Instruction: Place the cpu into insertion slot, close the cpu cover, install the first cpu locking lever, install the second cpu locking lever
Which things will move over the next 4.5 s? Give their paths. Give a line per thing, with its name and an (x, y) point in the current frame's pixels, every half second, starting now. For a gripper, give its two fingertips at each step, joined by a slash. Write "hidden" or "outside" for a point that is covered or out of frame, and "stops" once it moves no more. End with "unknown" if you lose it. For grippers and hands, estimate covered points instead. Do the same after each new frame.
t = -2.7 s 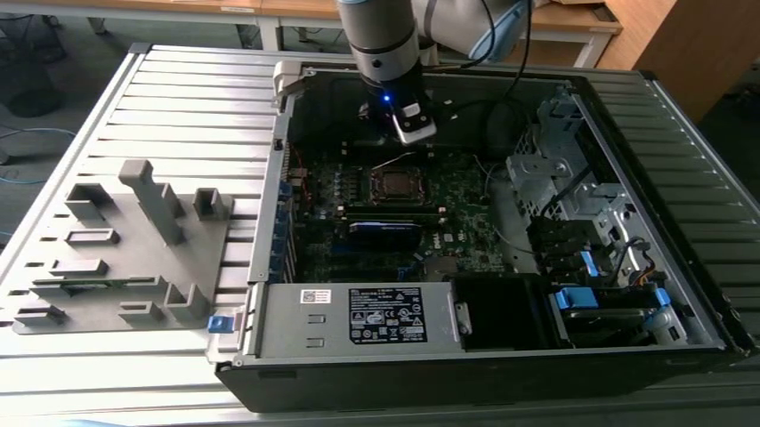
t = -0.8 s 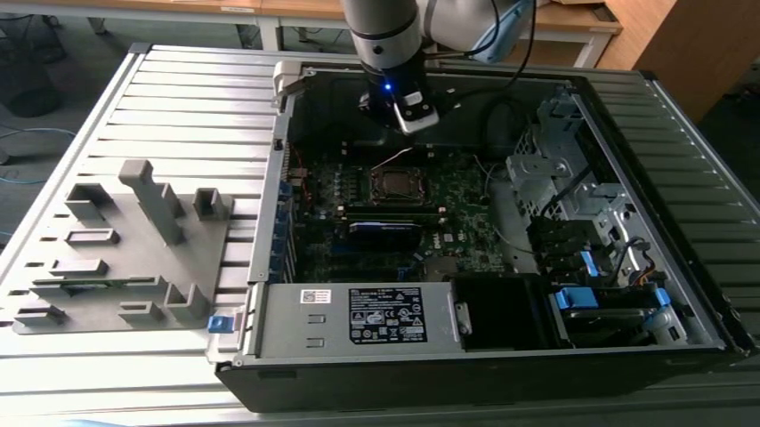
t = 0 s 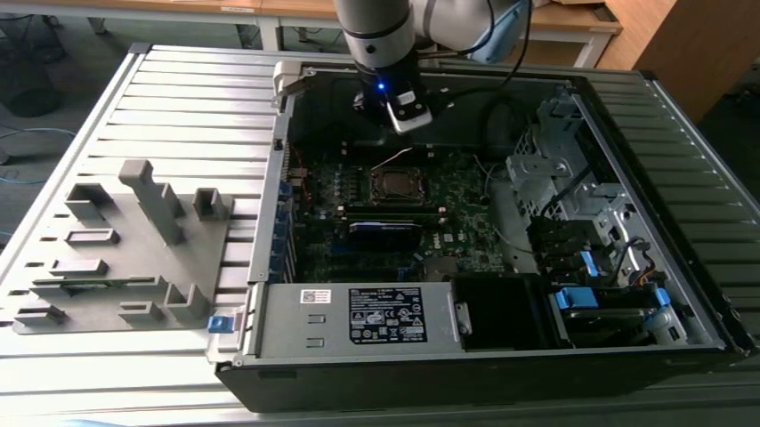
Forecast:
gripper: (407, 138)/(407, 138) (405, 140)/(404, 140) (403, 143)/(403, 143) (403, 147)/(402, 147) (403, 152)/(402, 152) (402, 156)/(402, 156) stops

